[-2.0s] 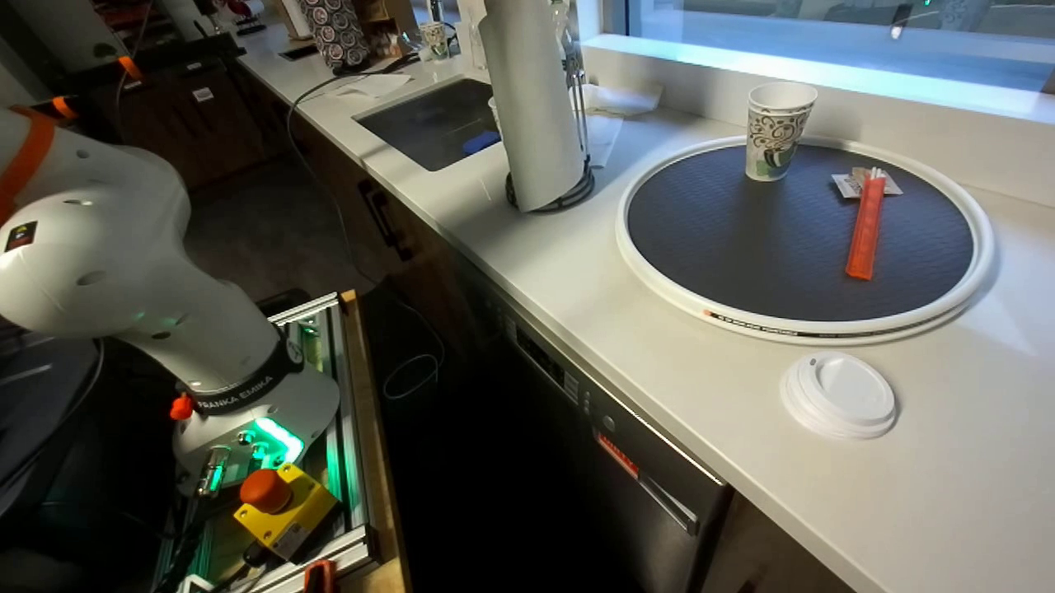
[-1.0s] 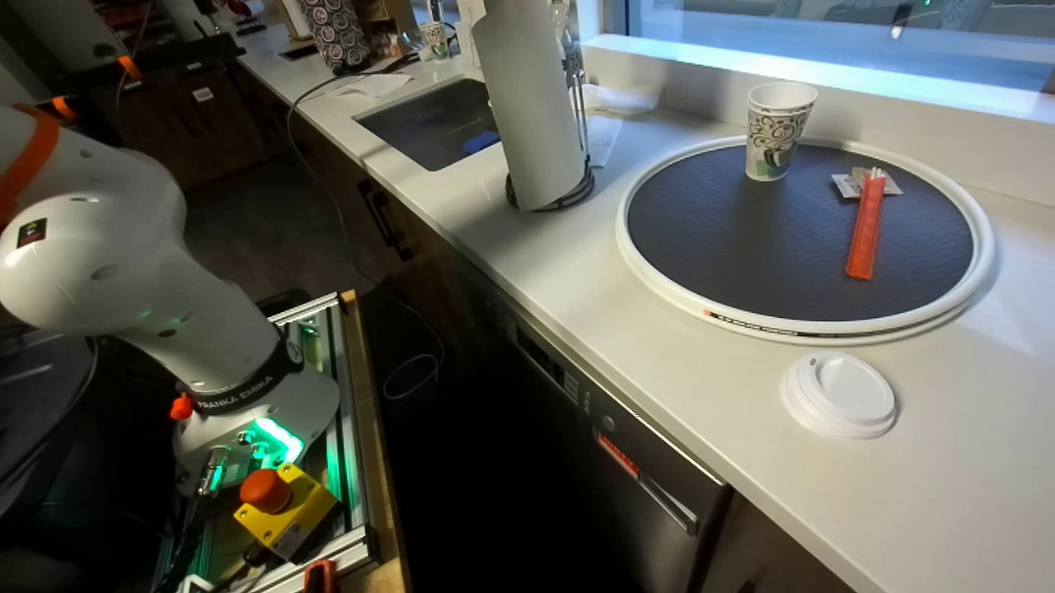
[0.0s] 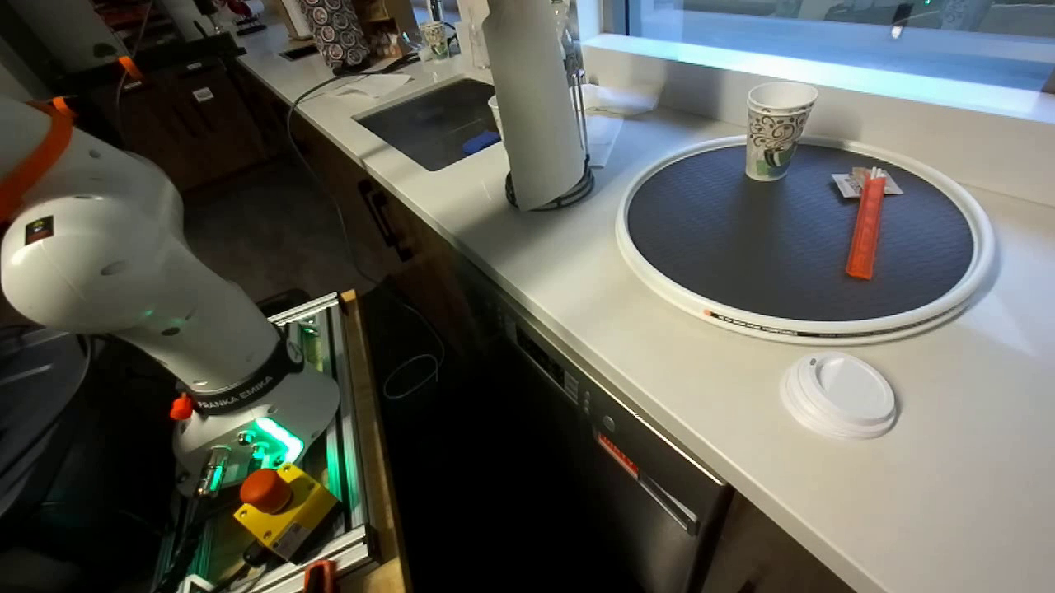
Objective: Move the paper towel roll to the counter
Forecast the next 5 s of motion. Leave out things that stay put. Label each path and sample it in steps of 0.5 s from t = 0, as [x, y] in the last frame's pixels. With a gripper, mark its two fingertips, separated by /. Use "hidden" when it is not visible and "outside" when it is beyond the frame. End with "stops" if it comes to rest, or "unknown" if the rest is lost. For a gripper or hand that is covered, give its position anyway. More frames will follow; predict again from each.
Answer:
white paper towel roll: [532, 97] [530, 97] [528, 97] [529, 97] [531, 97] [521, 87] [519, 64] [516, 38] [510, 6] [505, 0] [501, 0]

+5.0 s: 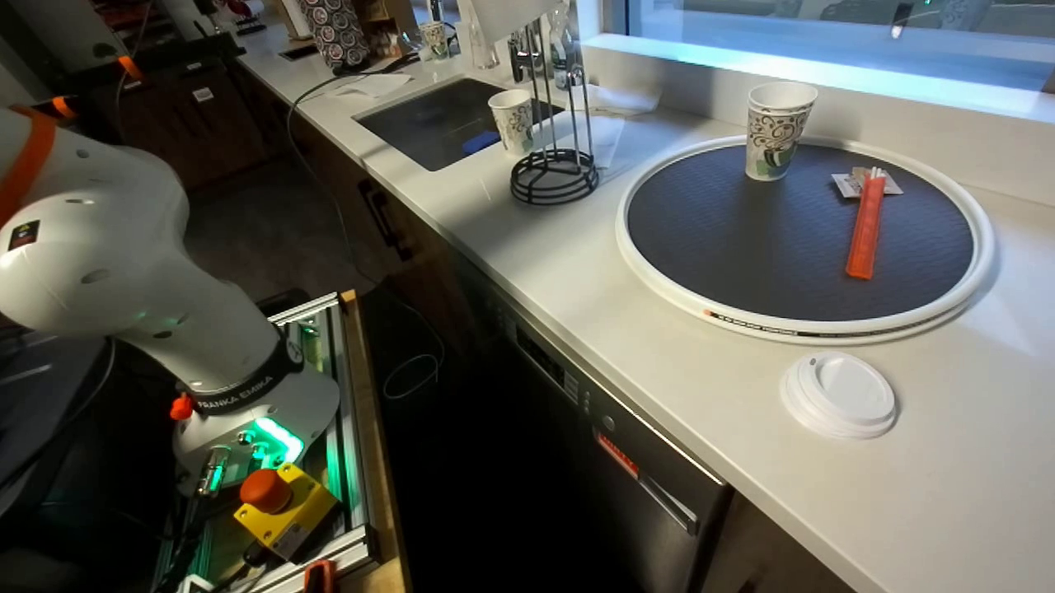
white paper towel roll: [501, 0] hidden hidden [509, 0] [516, 0] [519, 43] [516, 115] [515, 167] [528, 174] [548, 171] [546, 179]
black robot gripper: outside outside outside outside outside outside [523, 31]/[531, 17] [527, 94]/[537, 61] [544, 100]/[553, 67] [566, 94]/[579, 57] [554, 85]/[582, 32]

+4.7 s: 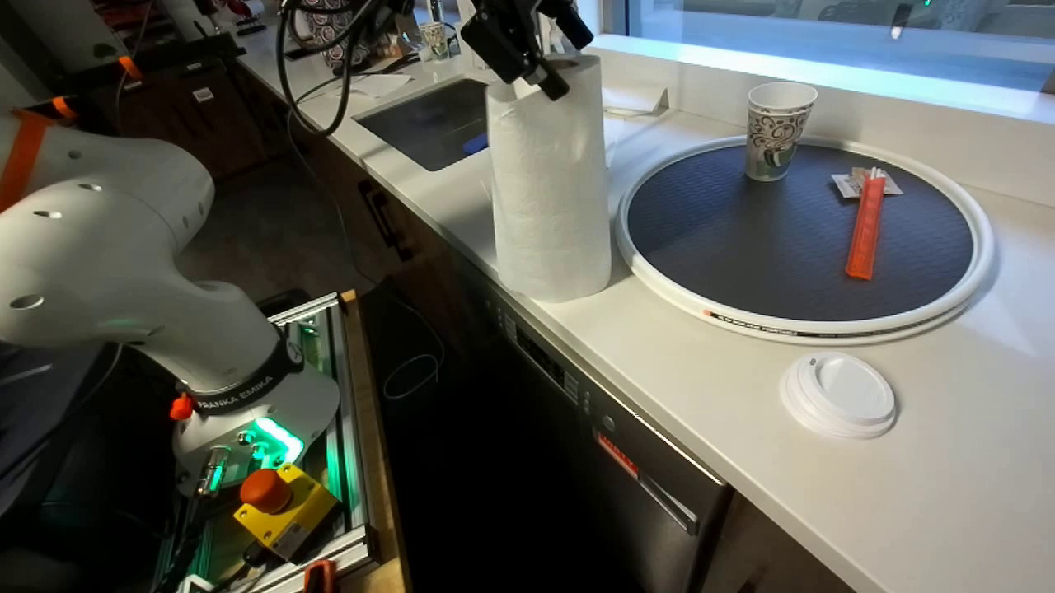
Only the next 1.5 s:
black robot gripper: [560, 94]/[587, 46] [548, 77]/[577, 19] [510, 36]/[541, 3] outside

